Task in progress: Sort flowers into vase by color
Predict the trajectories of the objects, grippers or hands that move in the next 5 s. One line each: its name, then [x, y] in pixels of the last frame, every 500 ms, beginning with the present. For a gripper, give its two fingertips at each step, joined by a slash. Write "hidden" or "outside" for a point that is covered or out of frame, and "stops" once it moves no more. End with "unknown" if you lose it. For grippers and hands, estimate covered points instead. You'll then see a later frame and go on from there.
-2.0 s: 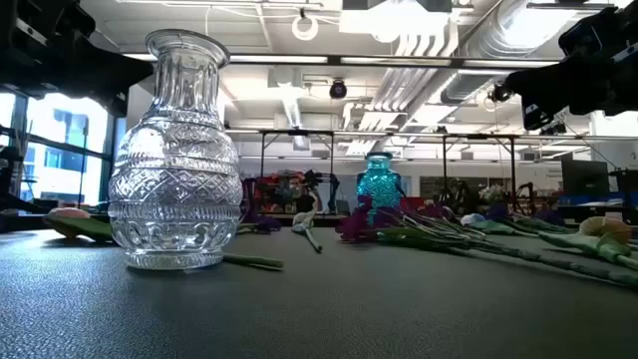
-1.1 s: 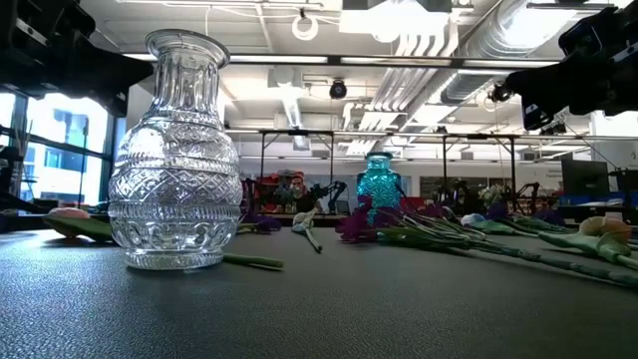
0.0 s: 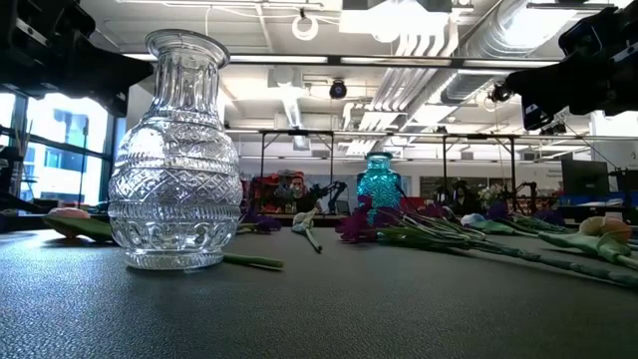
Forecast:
magenta flower bunch: [449, 239] [449, 239] [449, 239] [449, 239] [449, 239] [449, 239] [449, 239] [449, 239] [416, 206] [335, 124] [314, 55]
left gripper: [154, 67]/[154, 71] [154, 67]/[154, 71] [153, 62]/[153, 66] [153, 49]/[153, 55] [152, 39]/[152, 46] [153, 37]/[153, 43] [153, 53]/[153, 58] [153, 66]/[153, 70] stops
right gripper: [505, 79]/[505, 84] [505, 79]/[505, 84] [503, 76]/[503, 81] [496, 69]/[495, 75] [491, 67]/[487, 80] [460, 113]/[463, 131] [467, 177]/[458, 186] [462, 233]/[469, 228] [427, 228]/[454, 216] [365, 159]/[374, 156] [315, 66]/[318, 69]

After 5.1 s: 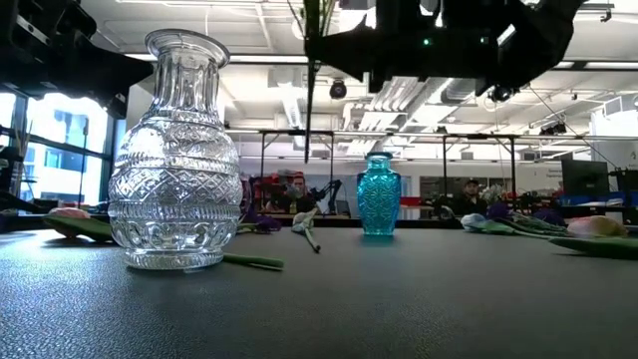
magenta flower bunch: [313, 42] [369, 35] [378, 46] [375, 70] [365, 105] [362, 112] stops
left gripper: [154, 67]/[154, 71] [154, 67]/[154, 71] [154, 67]/[154, 71] [154, 67]/[154, 71] [154, 67]/[154, 71] [158, 77]/[157, 82] [163, 86]/[159, 92] [141, 113]/[144, 119] [102, 156]/[119, 160] [63, 198]/[93, 201] [64, 214]/[98, 212]
right gripper: [306, 46]/[308, 51] [360, 37]/[362, 42] [372, 63]/[374, 68] [372, 87]/[374, 91] [365, 109]/[367, 113] [387, 103]/[391, 104] [402, 89]/[405, 91] [395, 89]/[399, 91] [383, 93]/[387, 96] [371, 97]/[375, 100] [366, 98]/[370, 101]

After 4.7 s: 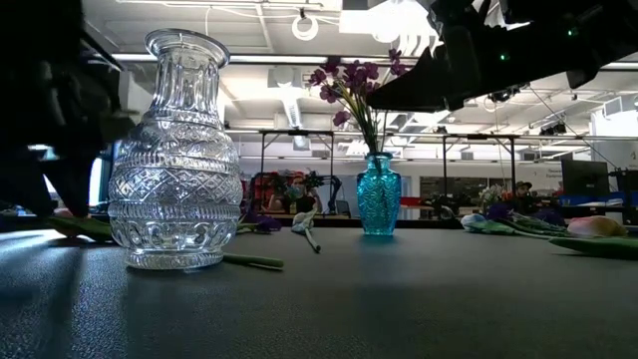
pink tulip: [150, 238] [155, 237] [160, 235] [164, 233] [166, 232] [169, 230] [166, 205] [165, 113] [191, 40] hidden [189, 35]
left gripper: [48, 215]/[83, 217] [74, 213]/[108, 209] [101, 210]/[134, 201] [116, 209]/[151, 196] [115, 222]/[151, 213] [132, 227]/[152, 224] [152, 196]/[159, 194] outside outside outside outside
right gripper: [366, 99]/[370, 102] [365, 98]/[369, 101] [365, 97]/[369, 101] [365, 97]/[369, 101] [365, 97]/[369, 101] [365, 97]/[369, 101] [366, 97]/[370, 101] [375, 78]/[382, 73] [400, 26]/[410, 22] [411, 0]/[421, 1] [411, 0]/[421, 2]

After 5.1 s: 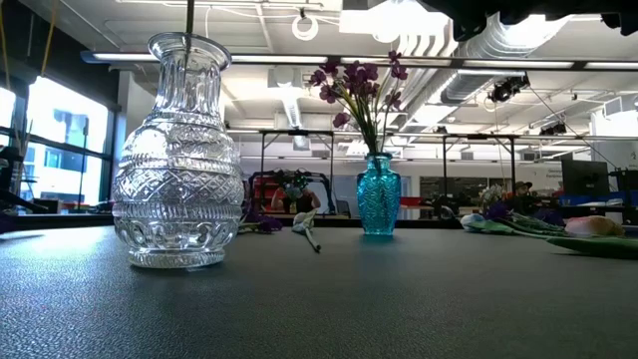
pink tulip: [189, 35] [199, 80] [189, 86] [182, 92] [181, 97] [180, 102] [187, 104] stops
left gripper: outside outside outside outside outside outside outside [147, 55]/[141, 53] [153, 91]/[152, 87] [155, 117]/[158, 112] [153, 122]/[155, 118]
right gripper: [411, 0]/[421, 2] [411, 0]/[421, 2] [411, 0]/[421, 2] [411, 0]/[421, 2] [413, 0]/[423, 1] [415, 0]/[425, 0] [411, 0]/[421, 1] [413, 35]/[426, 14] [481, 140]/[504, 132] [539, 211]/[551, 210] [562, 227]/[553, 222]

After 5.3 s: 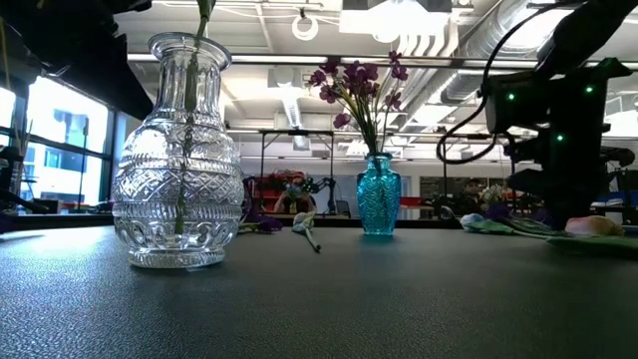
dark purple flower bunch: [538, 221] [538, 221] [532, 221] [525, 221] [510, 201] [472, 144] [421, 79] [388, 47] [382, 64] [379, 78] [381, 87]
light blue tulip: [503, 227] [501, 227] [492, 227] [482, 227] stops
left gripper: [153, 120]/[155, 116] [157, 115]/[159, 110] [151, 127]/[156, 119] [146, 138]/[153, 129] [143, 146]/[152, 135] [144, 144]/[153, 133] [147, 139]/[155, 128] [150, 136]/[157, 124] stops
right gripper: [561, 231]/[552, 226] [560, 234]/[554, 229] [560, 235]/[555, 231] [560, 235]/[556, 232] [542, 213]/[542, 211] [490, 145]/[494, 146] [425, 58]/[429, 61] [384, 19]/[388, 22] [378, 51]/[384, 53] [377, 71]/[385, 74] [384, 73]/[397, 81]

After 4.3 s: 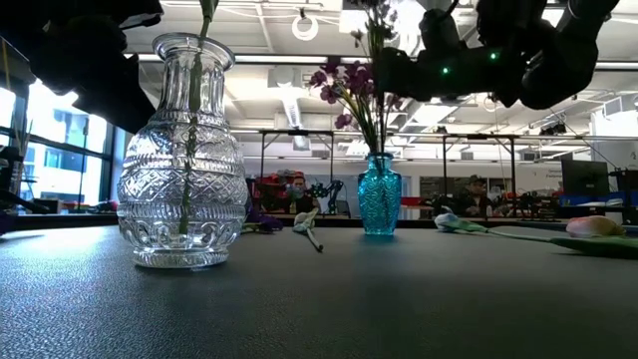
dark purple flower bunch: [379, 75] [380, 84] [382, 93] [382, 100] [382, 105] [383, 104] [384, 104] stops
white tulip: [306, 227] [306, 227] [306, 227] [306, 227] [306, 227] [306, 227] [306, 227] [306, 227] [306, 227] [310, 229] [341, 214]
left gripper: [151, 135]/[158, 123] [151, 133]/[159, 121] [152, 132]/[160, 120] [155, 130]/[162, 119] [155, 135]/[163, 124] [150, 150]/[160, 140] [145, 165]/[158, 156] [148, 170]/[164, 160] [155, 163]/[169, 155] stops
right gripper: [375, 70]/[381, 72] [381, 72]/[392, 78] [388, 74]/[403, 84] [389, 83]/[393, 65] [387, 96]/[384, 62] [382, 113]/[383, 92] [376, 130]/[382, 122] [305, 164]/[331, 169] [296, 230]/[311, 225] [302, 229]/[307, 228] [337, 213]/[342, 212]

